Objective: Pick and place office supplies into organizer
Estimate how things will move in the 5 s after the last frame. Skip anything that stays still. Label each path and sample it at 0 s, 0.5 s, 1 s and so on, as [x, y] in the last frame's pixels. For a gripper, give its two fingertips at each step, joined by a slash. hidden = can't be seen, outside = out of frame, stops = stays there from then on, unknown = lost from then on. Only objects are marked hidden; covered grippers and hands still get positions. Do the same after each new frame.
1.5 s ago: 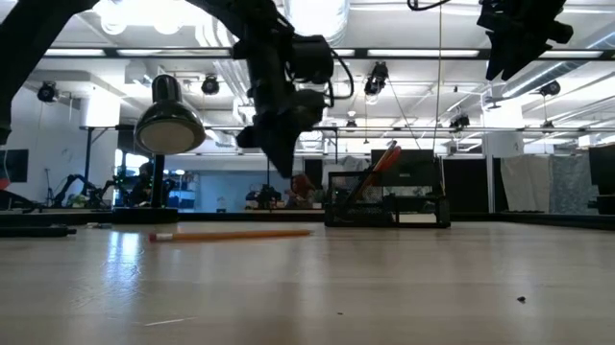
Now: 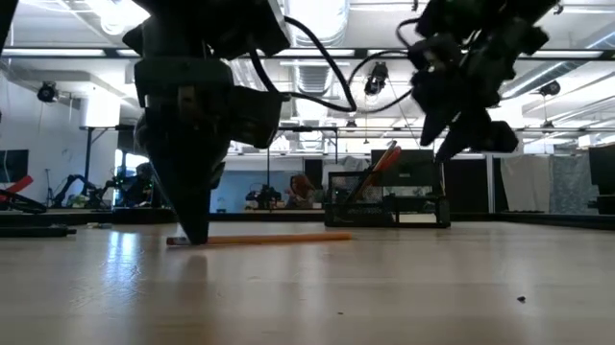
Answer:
orange pencil: [259, 239] [256, 237] [252, 236] [250, 235] [252, 234] [254, 234] [254, 235] [254, 235] [256, 222] stops
robot's left gripper: [201, 244]/[201, 244] [216, 207]/[216, 207] [184, 195]/[184, 195] [184, 199]/[184, 199] [184, 200]/[184, 200] [179, 206]/[179, 206] [182, 205]/[182, 205] [183, 205]/[183, 205] [182, 205]/[182, 205] [193, 179]/[193, 179] [184, 199]/[180, 201]
robot's right gripper: [423, 144]/[435, 159] [354, 185]/[354, 185] [337, 219]/[337, 219] [336, 221]/[337, 221] [323, 222]/[324, 222] [329, 225]/[329, 225] [338, 223]/[338, 223] [337, 223]/[337, 223] [335, 232]/[335, 232] stops

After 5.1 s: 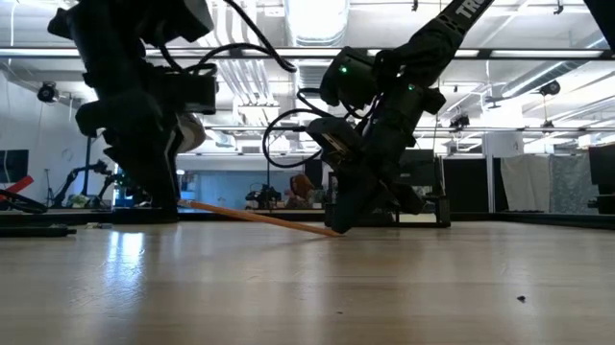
orange pencil: [257, 218] [257, 218] [257, 218] [257, 218] [273, 186] [290, 155] [307, 135] [318, 141] [326, 158] [343, 172] [346, 175]
black mesh desk organizer: [387, 202] [387, 202] [387, 202] [387, 202] [387, 202] [387, 202] [387, 202] [387, 202] [390, 202] [398, 202] [400, 202]
robot's left gripper: [179, 206]/[175, 208] [184, 207]/[183, 208] [186, 215]/[185, 216] [187, 213]/[187, 213] [199, 200]/[199, 200] [255, 111]/[255, 111] [282, 106]/[281, 107] [286, 106]/[286, 107] [301, 127]/[301, 128] [322, 128]/[318, 132] [321, 110]/[316, 119]
robot's right gripper: [335, 233]/[336, 233] [335, 233]/[336, 233] [336, 233]/[336, 233] [336, 233]/[336, 234] [348, 178]/[348, 178] [459, 81]/[459, 82] [467, 88]/[468, 88] [463, 98]/[464, 98] stops

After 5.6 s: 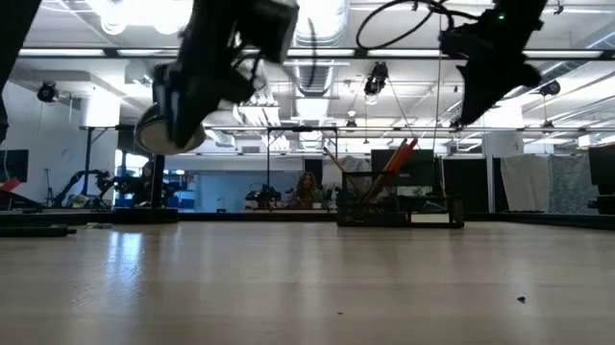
small gray binder clip: [103, 226] [103, 226] [103, 226] [103, 226] [103, 226] [103, 226] [103, 226] [103, 226] [103, 226] [139, 210] [226, 179]
black desk lamp: [163, 144] [163, 144] [163, 144] [163, 144] [161, 143] [157, 143] [154, 143] stops
robot's left gripper: [174, 143]/[180, 148] [62, 141]/[84, 147] [90, 181]/[100, 185] [75, 198]/[87, 203] [98, 207]/[118, 210] [101, 215]/[121, 218] [96, 224]/[115, 224] [91, 227]/[110, 226] [101, 228]/[108, 227] [129, 216]/[133, 215] [233, 169]/[236, 168]
robot's right gripper: [466, 123]/[468, 124] [366, 117]/[372, 128] [341, 117]/[349, 123] [359, 126]/[366, 131] [352, 127]/[361, 132] [351, 128]/[360, 130] [344, 126]/[351, 127] [342, 125]/[349, 126] [342, 129]/[349, 130] [346, 129]/[354, 129] [416, 100]/[425, 98]

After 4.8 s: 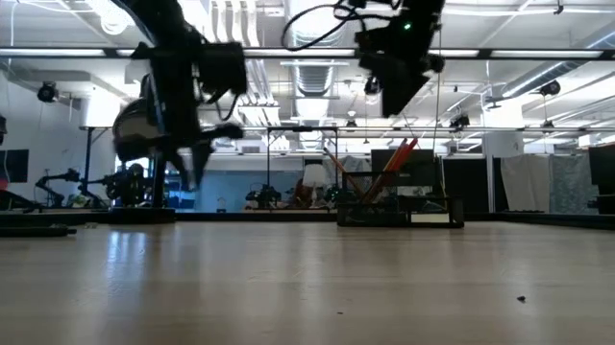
small gray binder clip: [191, 186] [279, 168] [356, 158] [381, 176] [362, 192] hidden hidden hidden hidden hidden hidden
robot's left gripper: [192, 190]/[196, 189] [287, 145]/[289, 143] [364, 149]/[365, 147] [383, 177]/[385, 175] [359, 191]/[362, 190] [356, 209]/[360, 208] [354, 209]/[364, 206] [357, 176]/[373, 170] [334, 131]/[349, 123] [158, 145]/[163, 140] [58, 185]/[42, 188]
robot's right gripper: [383, 118]/[391, 115] [467, 81]/[478, 80] [505, 84]/[518, 84] [511, 86]/[524, 86] [509, 84]/[522, 85] [509, 84]/[521, 84] [509, 84]/[521, 84] [509, 85]/[521, 84] [508, 84]/[518, 84] [486, 79]/[493, 82] [486, 79]/[493, 82]

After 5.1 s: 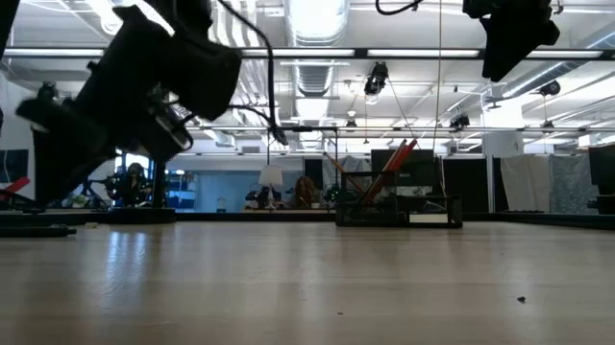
black pen: [35, 232] [35, 232] [35, 232] [146, 178] [258, 123] [354, 105] [380, 135] [380, 155] [374, 160] [371, 172] [369, 179]
robot's left gripper: [59, 202]/[43, 207] [26, 227]/[7, 234] [16, 247]/[1, 251] [23, 249]/[21, 249] [234, 164]/[234, 163] [361, 95]/[361, 94] [386, 130]/[387, 130] [392, 101]/[392, 101] [378, 147]/[379, 147] [370, 143]/[382, 141] [182, 126]/[198, 130]
robot's right gripper: [486, 78]/[493, 82] [489, 79]/[497, 83] [490, 82]/[497, 86] [491, 84]/[498, 88] [490, 84]/[498, 88] [491, 85]/[498, 88] [495, 91]/[503, 95] [496, 92]/[503, 95] stops

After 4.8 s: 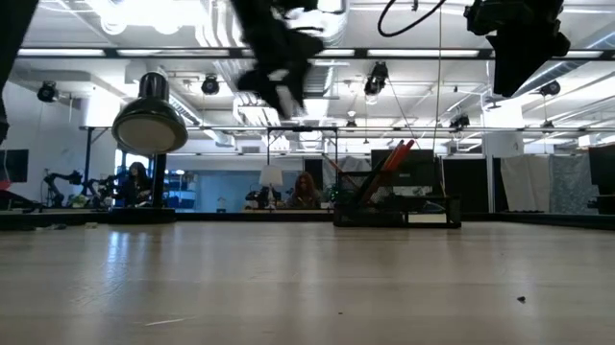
small pale binder clip: [91, 225] [91, 225] [91, 225] [91, 225] [92, 225] [94, 225] [95, 226] [97, 226] [174, 183] [301, 112] [345, 129]
robot's left gripper: [290, 124]/[306, 121] [144, 159]/[168, 161] [56, 182]/[85, 186] [94, 207]/[117, 209] [91, 224]/[114, 226] [89, 232]/[103, 233] [87, 230]/[99, 232] [87, 232]/[94, 234] [133, 209]/[138, 209] [298, 108]/[301, 105] [367, 135]/[371, 133]
robot's right gripper: [498, 95]/[505, 97] [494, 96]/[501, 98] [481, 95]/[489, 98] [480, 101]/[487, 103] [480, 101]/[487, 103] [479, 101]/[487, 103] [480, 101]/[489, 104] [479, 101]/[489, 104] [479, 101]/[489, 104] [480, 101]/[490, 104] [503, 107]/[513, 109]

